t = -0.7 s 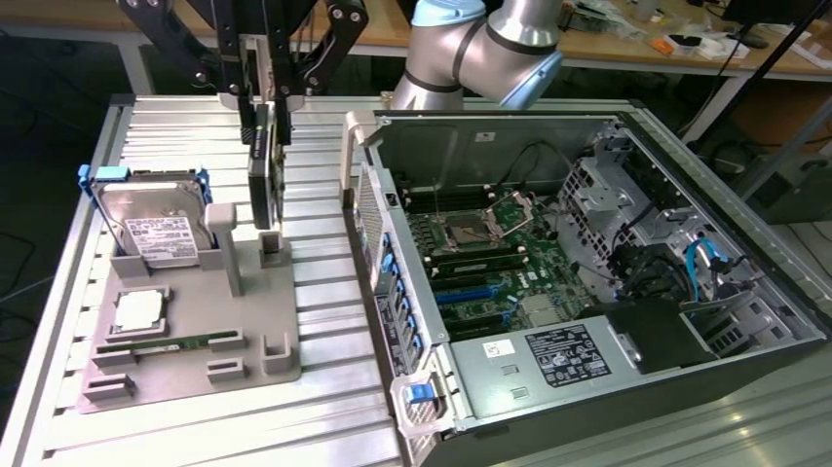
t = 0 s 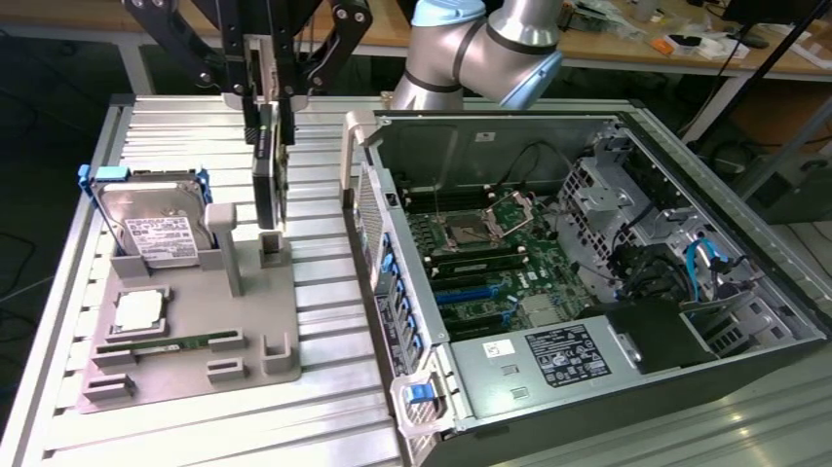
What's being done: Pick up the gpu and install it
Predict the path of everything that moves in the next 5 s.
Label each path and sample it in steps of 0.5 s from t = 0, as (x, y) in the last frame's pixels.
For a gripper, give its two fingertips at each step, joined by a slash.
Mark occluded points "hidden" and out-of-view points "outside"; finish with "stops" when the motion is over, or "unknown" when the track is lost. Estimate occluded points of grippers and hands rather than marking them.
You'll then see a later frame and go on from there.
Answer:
black graphics card: (269, 161) (271, 161) (273, 161) (276, 161) (278, 161) (281, 160) (283, 160) (286, 160) (288, 160) (290, 160) (296, 159)
gripper: (285, 139)/(260, 139) (286, 139)/(262, 139) (288, 139)/(263, 139) (291, 139)/(266, 139) (293, 139)/(268, 139) (295, 139)/(271, 139) (298, 138)/(273, 138) (299, 138)/(275, 138) (302, 138)/(277, 138) (304, 138)/(280, 138) (308, 138)/(284, 138)

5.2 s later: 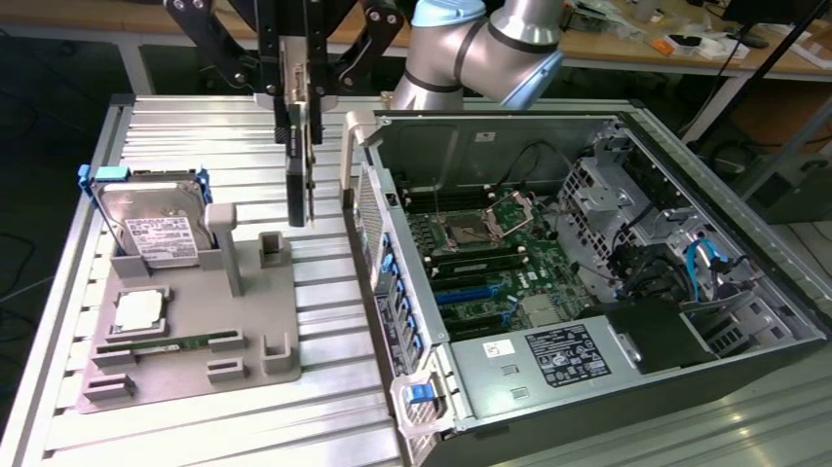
black graphics card: (299, 158) (311, 157) (323, 157) (335, 156) (344, 156) (356, 155) (368, 154) (375, 154) (383, 153) (390, 153) (399, 153)
gripper: (313, 138)/(288, 138) (323, 138)/(299, 138) (333, 137)/(310, 137) (345, 137)/(321, 137) (354, 137)/(331, 137) (363, 136)/(340, 136) (372, 136)/(350, 136) (380, 136)/(358, 136) (386, 136)/(364, 136) (395, 136)/(373, 136) (403, 135)/(381, 135)

